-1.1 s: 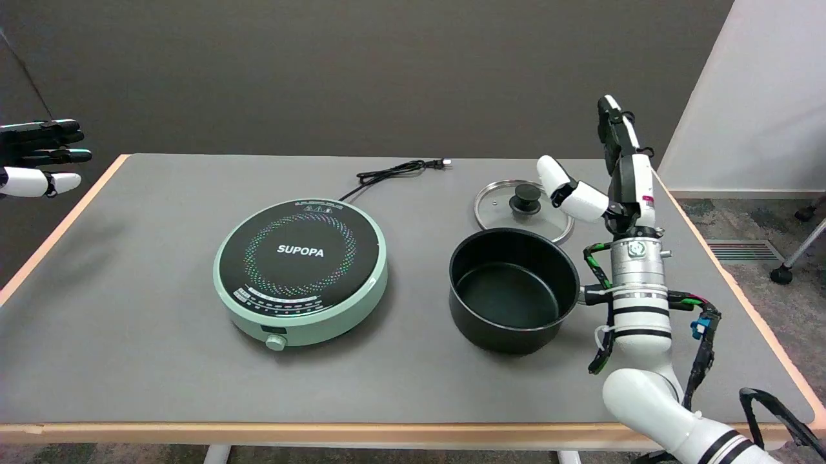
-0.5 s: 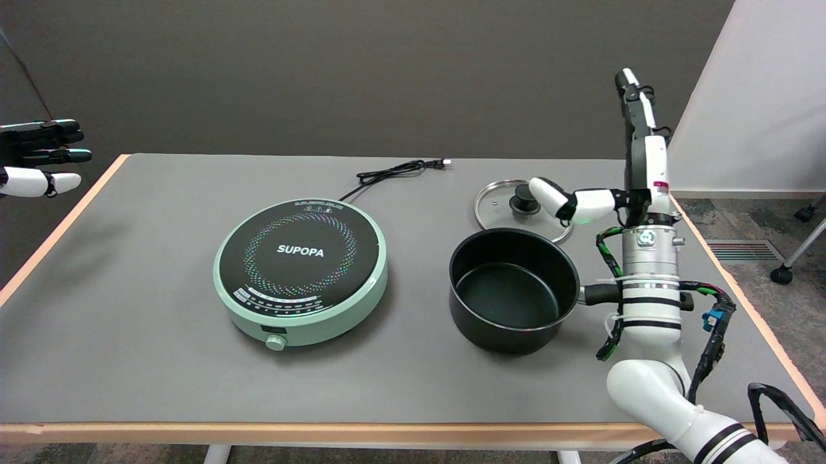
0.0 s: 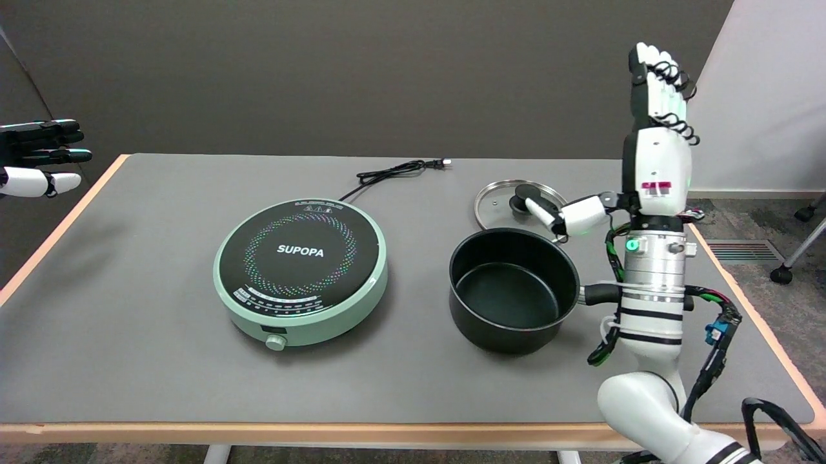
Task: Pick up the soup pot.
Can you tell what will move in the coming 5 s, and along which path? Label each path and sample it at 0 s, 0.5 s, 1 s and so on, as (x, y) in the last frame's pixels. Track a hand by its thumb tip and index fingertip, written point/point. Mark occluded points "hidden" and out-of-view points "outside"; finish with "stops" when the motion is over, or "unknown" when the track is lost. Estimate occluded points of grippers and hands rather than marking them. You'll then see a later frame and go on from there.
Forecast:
right robot hand: (519, 188)/(638, 46) (530, 222)/(642, 61) (556, 283)/(666, 116) (559, 345)/(656, 177) (554, 368)/(625, 212) (576, 361)/(640, 217) (584, 339)/(644, 209) (584, 334)/(642, 215) (583, 329)/(640, 213) (580, 322)/(631, 210) (580, 323)/(619, 221)

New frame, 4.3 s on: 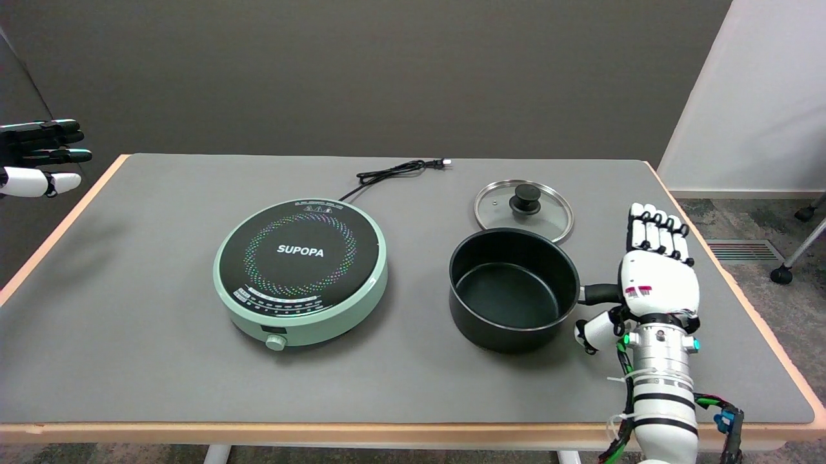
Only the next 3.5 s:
black soup pot: (520, 291) (520, 291) (520, 291) (520, 291) (520, 291) (518, 299) (520, 303) (517, 272)
right robot hand: (580, 322)/(635, 205) (580, 323)/(624, 217) (581, 323)/(612, 229) (585, 320)/(607, 248) (591, 313)/(604, 267) (591, 308)/(603, 275) (592, 309)/(604, 277) (587, 287)/(602, 261)

